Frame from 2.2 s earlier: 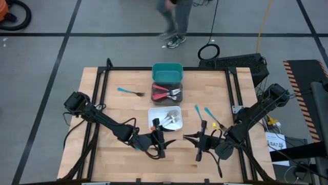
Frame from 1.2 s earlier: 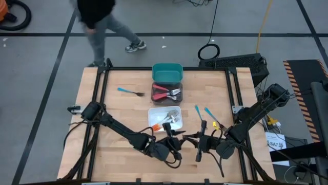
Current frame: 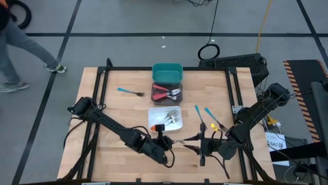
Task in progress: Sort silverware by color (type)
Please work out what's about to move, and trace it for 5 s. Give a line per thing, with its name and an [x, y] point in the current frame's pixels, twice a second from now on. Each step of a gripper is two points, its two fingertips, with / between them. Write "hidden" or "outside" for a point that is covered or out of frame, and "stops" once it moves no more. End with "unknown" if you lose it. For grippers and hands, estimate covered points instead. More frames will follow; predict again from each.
orange-handled utensil: [172, 143] [171, 142] [171, 141] [171, 141] [170, 141] [171, 139] [175, 133] [179, 126] [181, 121] stops
robot's left gripper: [175, 141]/[175, 141] [175, 141]/[175, 141] [173, 140]/[173, 140] [173, 141]/[173, 141] [174, 140]/[174, 140] [174, 134]/[175, 139] [174, 124]/[178, 133] [176, 121]/[180, 128] [176, 119]/[179, 123] [175, 117]/[178, 121] [174, 116]/[177, 120]
robot's right gripper: [184, 144]/[184, 139] [183, 145]/[183, 138] [183, 145]/[183, 138] [182, 142]/[183, 135] [181, 138]/[181, 136] [183, 134]/[183, 134] [194, 125]/[194, 125] [197, 121]/[197, 121] [196, 118]/[196, 118] [195, 117]/[195, 117] [195, 115]/[195, 115]

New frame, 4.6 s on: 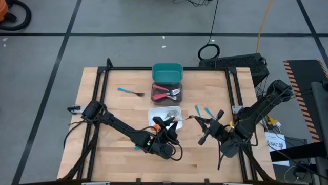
orange-handled utensil: [180, 120] [180, 119] [179, 118] [178, 120] [172, 121] [164, 120] stops
robot's left gripper: [175, 117]/[178, 121] [174, 116]/[177, 119] [174, 116]/[175, 118] [174, 117]/[175, 118] [173, 119]/[174, 121] [161, 122]/[162, 123] [161, 122]/[161, 122] [161, 119]/[161, 119] [160, 120]/[160, 120] [162, 122]/[162, 122] [163, 121]/[163, 121]
robot's right gripper: [195, 116]/[195, 116] [195, 115]/[195, 115] [195, 115]/[195, 115] [194, 116]/[195, 115] [197, 122]/[200, 117] [200, 124]/[202, 119] stops

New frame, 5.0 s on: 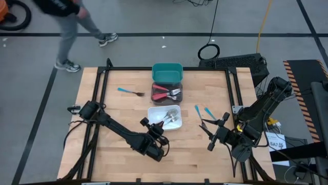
robot's left gripper: [163, 121]/[163, 121] [160, 118]/[162, 121] [157, 125]/[159, 129] [149, 146]/[150, 150] [148, 146]/[148, 151] [151, 151]/[150, 155] [154, 147]/[154, 151] [153, 146]/[153, 150] [151, 146]/[152, 150] [150, 145]/[150, 146] [154, 148]/[154, 148]
robot's right gripper: [200, 125]/[202, 119] [200, 125]/[202, 119] [197, 132]/[199, 126] [197, 138]/[198, 132] [196, 140]/[197, 134] stops

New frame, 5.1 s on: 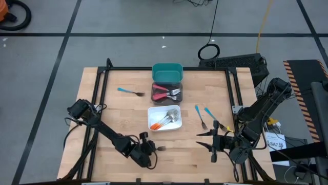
blue-handled fork: [152, 149] [157, 152] [161, 130] [164, 108] [166, 85] [168, 67] [167, 69] [167, 71] [167, 72] [167, 74] [168, 76]
robot's left gripper: [155, 149]/[155, 149] [162, 151]/[162, 151] [167, 134]/[167, 134] [171, 106]/[171, 106] [172, 77]/[172, 77] [171, 65]/[171, 65] [172, 68]/[172, 68] [171, 69]/[171, 69] [170, 70]/[170, 70] [168, 72]/[168, 73] [167, 72]/[167, 73]
robot's right gripper: [196, 141]/[197, 135] [196, 141]/[197, 135] [197, 140]/[197, 134] [197, 137]/[198, 132] [197, 126]/[198, 121] [196, 118]/[198, 113] stops

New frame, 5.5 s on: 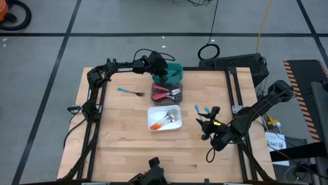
robot's left gripper: [167, 72]/[167, 73] [167, 73]/[168, 74] [168, 75]/[169, 76] [168, 75]/[169, 77] [168, 76]/[168, 77] [167, 83]/[168, 85] [159, 91]/[159, 93] [153, 92]/[153, 94] [157, 103]/[158, 104] [154, 107]/[155, 109] [154, 111]/[155, 113]
robot's right gripper: [196, 118]/[198, 113] [197, 117]/[198, 113] [197, 119]/[198, 114] [196, 120]/[198, 116] [200, 114]/[202, 109] [200, 112]/[202, 107] [200, 114]/[202, 109] [199, 110]/[201, 106] [199, 107]/[201, 102] [196, 109]/[199, 105] [199, 120]/[201, 117]

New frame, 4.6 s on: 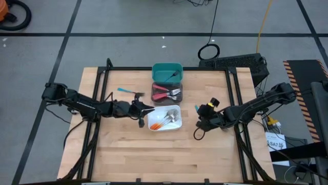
blue-handled fork: [201, 117] [201, 117] [201, 117] [201, 117] [197, 118] [196, 119] [196, 118] [196, 117] [194, 113] [190, 105] [185, 91]
robot's right gripper: [197, 110]/[199, 106] [199, 121]/[201, 117] [200, 122]/[202, 118] [199, 122]/[202, 119] [199, 120]/[199, 120] [199, 119]/[199, 119] [198, 119]/[198, 119] [198, 119]/[198, 119] [198, 115]/[198, 115] [191, 109]/[191, 109] [187, 92]/[187, 92]

